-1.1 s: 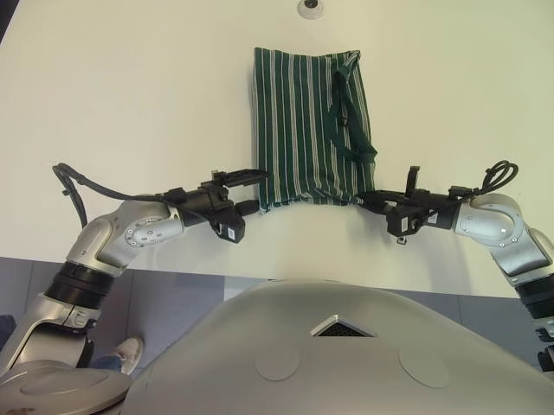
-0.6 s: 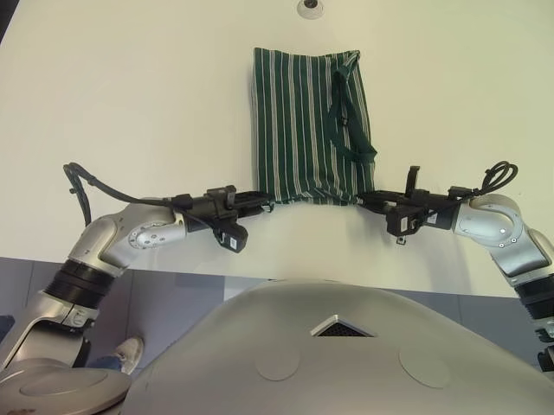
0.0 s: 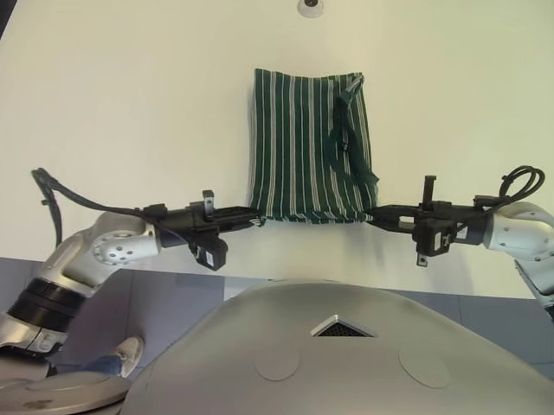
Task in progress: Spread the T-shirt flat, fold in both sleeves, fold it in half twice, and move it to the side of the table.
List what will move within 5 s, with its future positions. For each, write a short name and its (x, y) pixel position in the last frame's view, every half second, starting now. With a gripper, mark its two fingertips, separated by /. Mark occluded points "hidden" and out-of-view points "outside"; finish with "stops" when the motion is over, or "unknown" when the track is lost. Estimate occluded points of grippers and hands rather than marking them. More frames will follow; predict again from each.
green striped cloth: (312, 149) (312, 177) (313, 156) (305, 125) (288, 85) (294, 77) (305, 98) (309, 130) (307, 108) (461, 87) (461, 88)
left gripper: (261, 212)/(260, 220) (254, 214)/(251, 224) (260, 151)/(258, 160) (252, 95)/(252, 102) (229, 57)/(232, 64) (236, 50)/(227, 51) (229, 36)/(201, 26) (197, 22)/(164, 9) (189, 21)/(153, 0) (183, 13)/(141, 0) (200, 27)/(162, 20)
right gripper: (364, 211)/(366, 220) (383, 233)/(384, 246) (369, 157)/(371, 166) (367, 86)/(377, 86) (371, 36)/(399, 18) (333, 47)/(363, 10) (330, 108)/(343, 56) (325, 137)/(345, 70) (261, 118)/(274, 73) (456, 69)/(494, 49) (409, 57)/(447, 32)

